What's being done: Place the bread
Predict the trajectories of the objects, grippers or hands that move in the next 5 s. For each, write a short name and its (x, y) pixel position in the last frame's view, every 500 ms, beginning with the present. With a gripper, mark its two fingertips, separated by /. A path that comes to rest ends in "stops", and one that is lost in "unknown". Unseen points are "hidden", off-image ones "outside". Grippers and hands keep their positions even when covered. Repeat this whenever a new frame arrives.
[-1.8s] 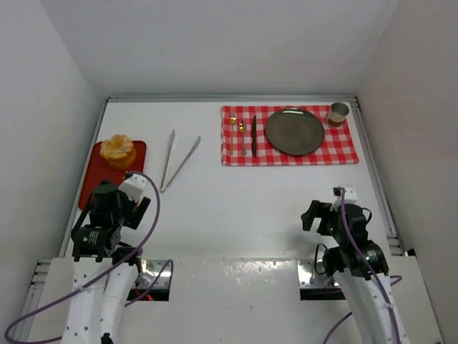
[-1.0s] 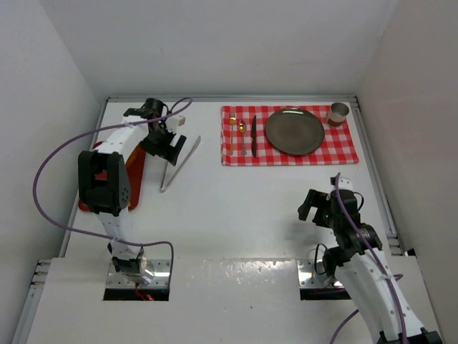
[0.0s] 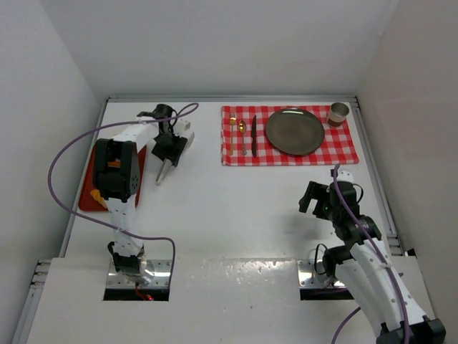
metal tongs: (175, 156) (130, 138) (95, 131) (90, 141) (95, 151) (96, 154) (99, 155) (95, 157) (95, 158) (120, 122) (200, 105)
round bread: (119, 152) (119, 152) (119, 152) (119, 152) (119, 152) (119, 152) (118, 151) (118, 150) (119, 149) (146, 112) (233, 95)
robot's left gripper: (165, 159)/(176, 164) (147, 133)/(159, 138) (83, 133)/(98, 132) (81, 145)/(95, 143) (89, 158)/(102, 155) (88, 157)/(102, 154) (92, 162)/(105, 159) (87, 164)/(101, 161) (96, 165)/(99, 164) (99, 140)/(101, 140) (206, 107)/(207, 108)
robot's right gripper: (301, 201)/(324, 206) (301, 197)/(325, 201) (295, 199)/(318, 202) (295, 205)/(318, 208) (292, 203)/(315, 205) (294, 203)/(317, 205) (295, 204)/(318, 206) (295, 204)/(318, 207) (295, 205)/(318, 207) (297, 205)/(320, 208) (303, 212)/(327, 217)

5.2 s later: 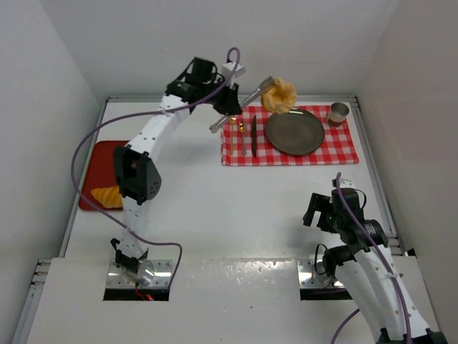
metal tongs: (243, 104) (255, 120) (262, 124) (266, 122) (248, 117) (143, 118) (84, 190) (93, 198) stops
round bread: (278, 96) (283, 112) (287, 116) stops
robot's left gripper: (238, 109)/(240, 110) (255, 128)/(257, 129) (262, 130)/(263, 131) (261, 129)/(268, 132) (244, 122)/(252, 125) (136, 106)/(148, 109) (76, 194)/(91, 192) (80, 204)/(97, 202) (85, 207)/(102, 205) (83, 202)/(100, 201) (80, 200)/(97, 199)
robot's right gripper: (305, 217)/(329, 223) (311, 218)/(336, 224) (311, 219)/(337, 224) (311, 219)/(337, 224) (311, 217)/(337, 222) (301, 212)/(325, 215) (285, 210)/(306, 211) stops

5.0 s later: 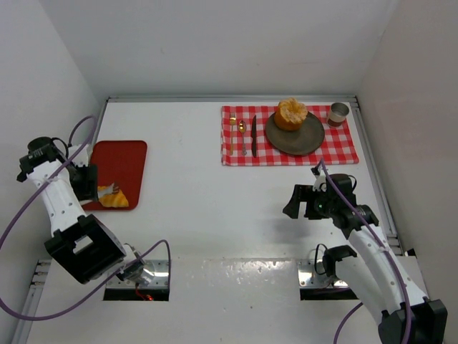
metal tongs: (95, 196) (97, 198) (102, 185) (140, 152) (237, 150) (276, 150) (277, 151) (275, 146) (274, 134) (212, 115) (183, 145)
croissant: (110, 197) (107, 193) (115, 174) (163, 135) (266, 142) (306, 143) (309, 145) (305, 140) stops
robot's left gripper: (80, 200)/(97, 199) (94, 209)/(96, 209) (91, 195)/(93, 195) (145, 138)/(147, 139) (259, 147)/(260, 149) (272, 149)/(273, 151) (274, 148)/(278, 155) (273, 141)/(277, 148) (271, 126)/(277, 135) (177, 121)/(188, 123) (178, 156)/(191, 157)
robot's right gripper: (284, 210)/(304, 210) (284, 210)/(304, 211) (284, 210)/(304, 210) (294, 209)/(317, 211) (307, 215)/(332, 219) (312, 219)/(338, 224) (313, 219)/(339, 224) (313, 219)/(339, 225) (312, 217)/(337, 222) (307, 217)/(332, 223) (307, 218)/(332, 224)

